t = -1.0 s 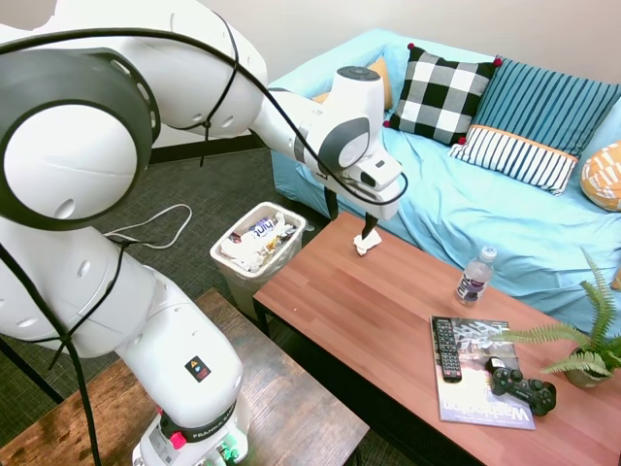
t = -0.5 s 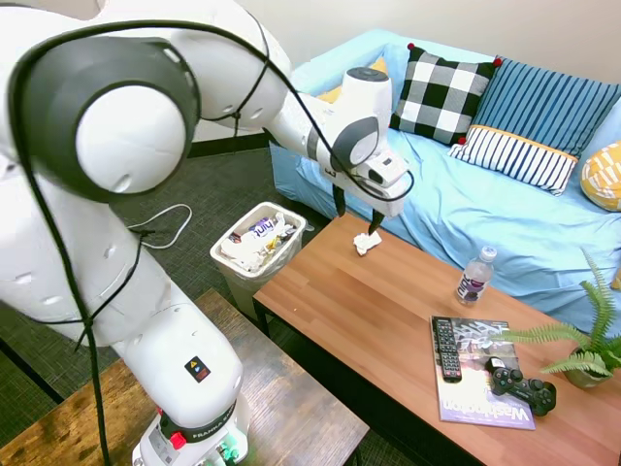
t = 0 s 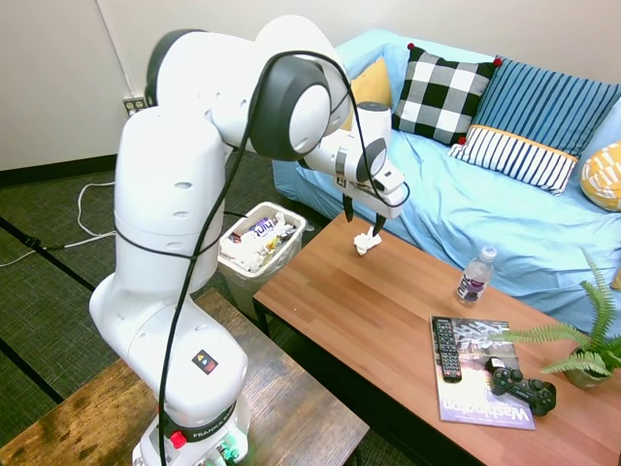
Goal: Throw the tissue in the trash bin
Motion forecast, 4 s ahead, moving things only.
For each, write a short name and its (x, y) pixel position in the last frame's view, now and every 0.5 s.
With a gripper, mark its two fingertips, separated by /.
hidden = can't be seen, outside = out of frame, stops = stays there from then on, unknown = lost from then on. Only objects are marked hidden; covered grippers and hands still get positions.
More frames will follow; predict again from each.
crumpled white tissue: (367, 242) (367, 242) (367, 242) (367, 243) (348, 228) (327, 212) (310, 198) (275, 205) (272, 215)
gripper: (374, 233)/(352, 219) (374, 243)/(354, 230) (375, 248)/(356, 236) (372, 249)/(356, 238) (368, 248)/(359, 242) (359, 223)/(357, 222) (304, 200)/(303, 200) (272, 209)/(271, 209) (270, 214)/(268, 214)

